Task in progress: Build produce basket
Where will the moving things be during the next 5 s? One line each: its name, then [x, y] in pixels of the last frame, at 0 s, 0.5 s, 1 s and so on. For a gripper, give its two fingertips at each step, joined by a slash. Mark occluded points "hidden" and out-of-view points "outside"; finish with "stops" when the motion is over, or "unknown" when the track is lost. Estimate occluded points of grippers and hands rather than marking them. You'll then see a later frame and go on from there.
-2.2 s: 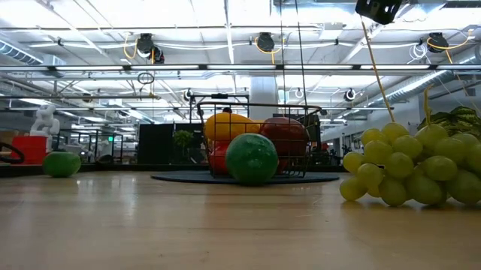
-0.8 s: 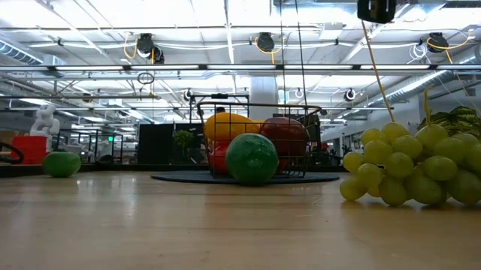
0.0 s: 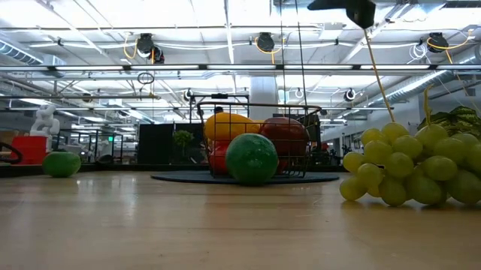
dark green fruit: hidden [228, 5] [232, 74] [229, 113] hidden hidden hidden hidden hidden hidden hidden
robot's left gripper: outside [236, 15]/outside [238, 84]/[251, 75] [229, 117]/[242, 114] [222, 100]/[238, 94] [190, 45]/[203, 30] [152, 10]/outside outside outside stops
robot's right gripper: outside/[308, 8] [297, 13]/[301, 27] [301, 28]/[305, 36] [304, 27]/[306, 35] [305, 29]/[307, 38] [302, 14]/[309, 30] outside/[293, 14] [255, 21]/[271, 52] [238, 72]/[264, 102] [232, 124]/[265, 142] [232, 136]/[264, 152]

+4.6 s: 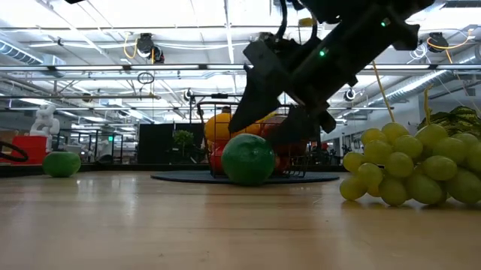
dark green lime: [248, 159] [253, 159] [259, 158] [235, 93] [242, 3] hidden hidden hidden hidden [296, 31] [290, 71]
robot's left gripper: outside outside outside outside outside [145, 9]/outside [151, 17]/outside [152, 19]/outside [150, 21]/outside [150, 22]/outside [149, 34]/[159, 16]
robot's right gripper: [233, 128]/[267, 144] [234, 139]/[266, 154] [240, 148]/[268, 161] [213, 82]/[237, 117] outside/[240, 23] outside outside outside outside [283, 19]/[297, 40] [271, 73]/[290, 90]

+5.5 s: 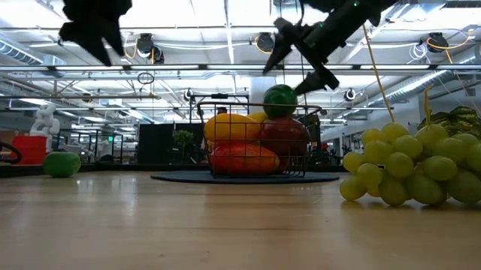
dark green lime: [280, 101] [284, 103] [288, 105] stops
light green lime: [62, 164] [62, 164] [62, 164] [62, 164] [59, 164] [60, 164] [106, 115] [166, 38] [189, 0] hidden hidden
robot's left gripper: [113, 67]/[125, 56] [80, 98]/[90, 95] [67, 128]/[67, 130] [88, 145]/[62, 145] [74, 154]/[48, 154] [67, 166]/[47, 169] [79, 137]/[67, 137] [171, 48]/[173, 39] outside outside outside
robot's right gripper: [265, 74]/[289, 96] [265, 16]/[282, 45] [264, 13]/[280, 43] [263, 10]/[279, 42] [262, 8]/[278, 41] [262, 8]/[278, 40] [262, 7]/[278, 41] [263, 8]/[279, 39] [273, 5]/[285, 32] outside/[295, 18] outside/[297, 17]

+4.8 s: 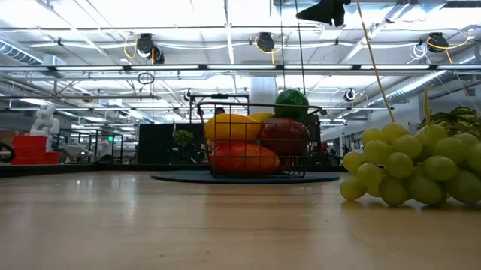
robot's left gripper: outside outside outside outside [214, 95]/[221, 89] [188, 86]/[202, 76] [118, 61]/[127, 46] outside/[8, 62] outside outside outside

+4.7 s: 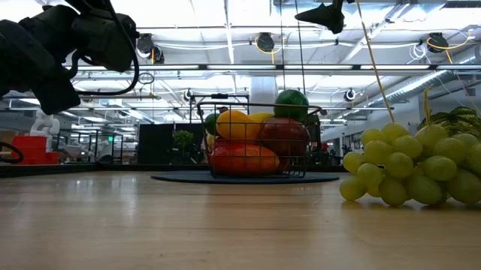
cluster of small orange fruits: hidden hidden hidden hidden hidden [55, 80] [127, 44] hidden hidden hidden hidden
robot's left gripper: outside outside outside outside outside outside [127, 17]/[128, 17] outside outside outside outside
robot's right gripper: outside/[295, 17] outside/[295, 17] outside/[295, 16] outside/[295, 16] outside/[295, 15] outside/[298, 10] outside/[298, 10] outside/[298, 10] outside/[297, 3] outside outside

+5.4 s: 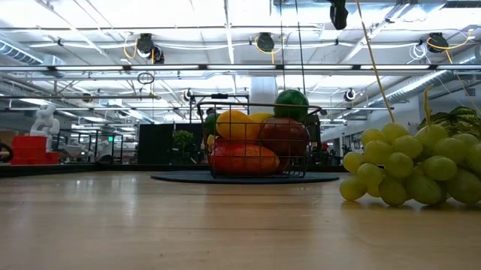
cluster of small orange fruits: hidden hidden hidden [263, 47] [262, 86] [261, 118] stops
robot's left gripper: outside outside outside [261, 52]/[261, 51] [267, 93]/[267, 92] [260, 84]/[267, 79] [208, 32]/[214, 23] [142, 22]/[149, 11] [30, 66]/[38, 60] outside outside
robot's right gripper: outside outside [302, 2]/[302, 2] outside outside outside outside outside outside outside outside

